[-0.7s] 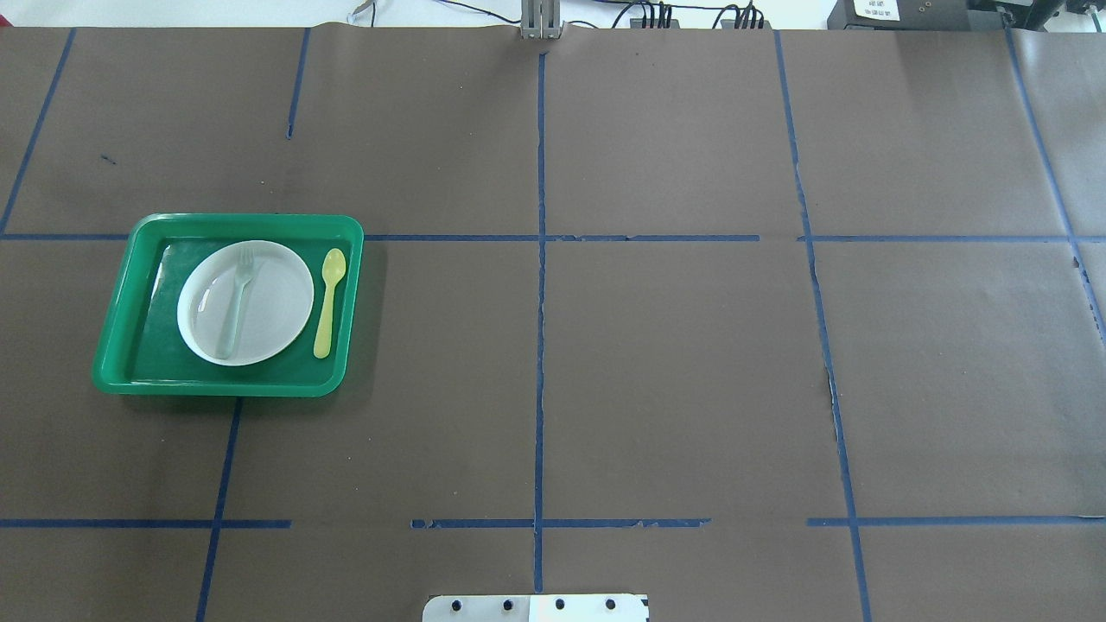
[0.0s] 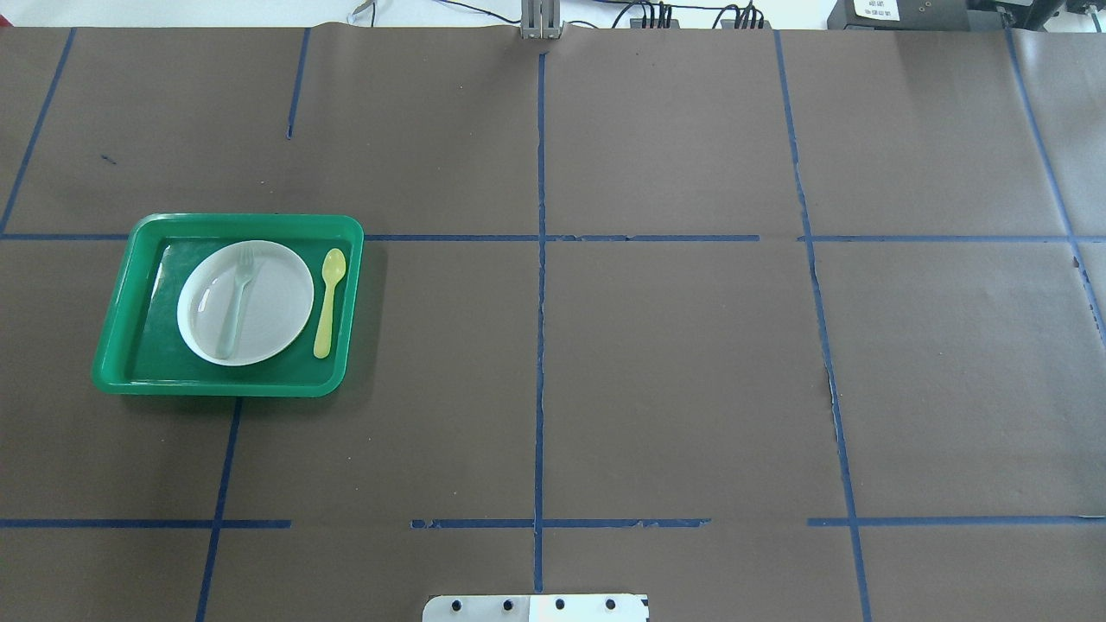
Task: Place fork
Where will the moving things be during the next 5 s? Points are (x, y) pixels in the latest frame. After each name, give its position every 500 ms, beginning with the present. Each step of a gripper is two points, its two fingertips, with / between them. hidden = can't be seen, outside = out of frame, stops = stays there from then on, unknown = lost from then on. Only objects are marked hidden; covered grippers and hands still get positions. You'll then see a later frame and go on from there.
pale green plastic fork: (237, 302) (237, 302) (237, 302) (237, 302) (237, 302) (237, 302) (237, 302) (237, 302) (224, 292) (203, 276) (130, 274)
robot's left gripper: outside outside (85, 240)/(148, 246) (183, 278)/(242, 284) (218, 299)/(261, 304) (218, 303)/(257, 308) (220, 306)/(251, 309) (221, 308)/(248, 311) (227, 310)/(240, 311) (196, 282)/(207, 283) (116, 286)/(128, 287)

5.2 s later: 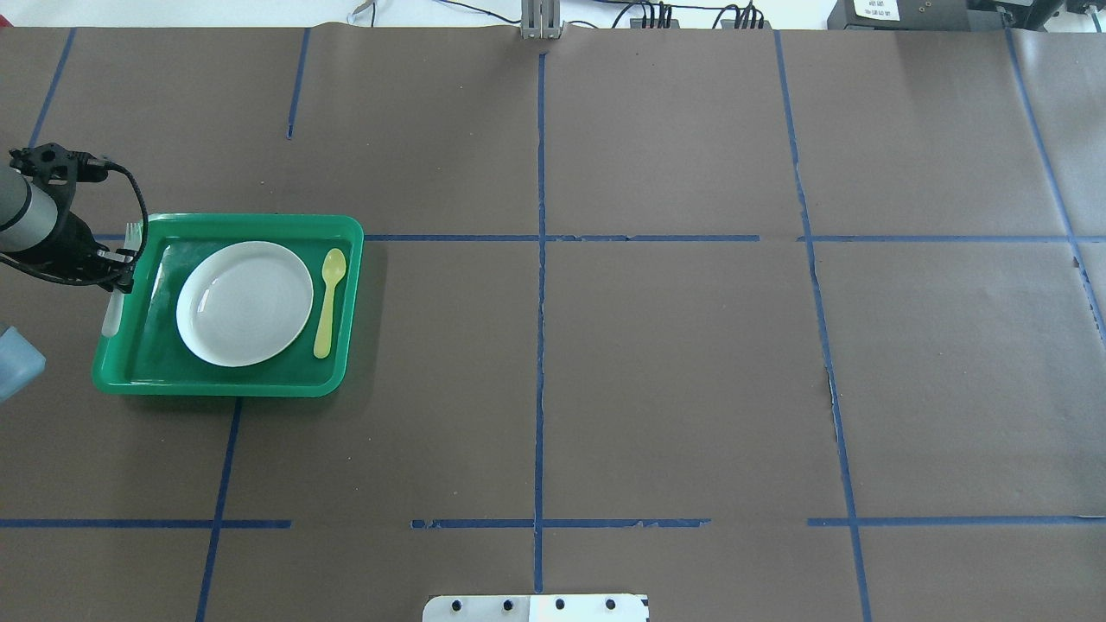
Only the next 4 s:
pale green plastic fork: (123, 276) (135, 275) (144, 285) (156, 295) (166, 299) stops
robot's left gripper: (116, 288)/(129, 289) (129, 283)/(142, 283) (138, 295)/(150, 295) (147, 303)/(160, 304) (119, 295)/(180, 299) (22, 254)/(89, 265) outside outside outside

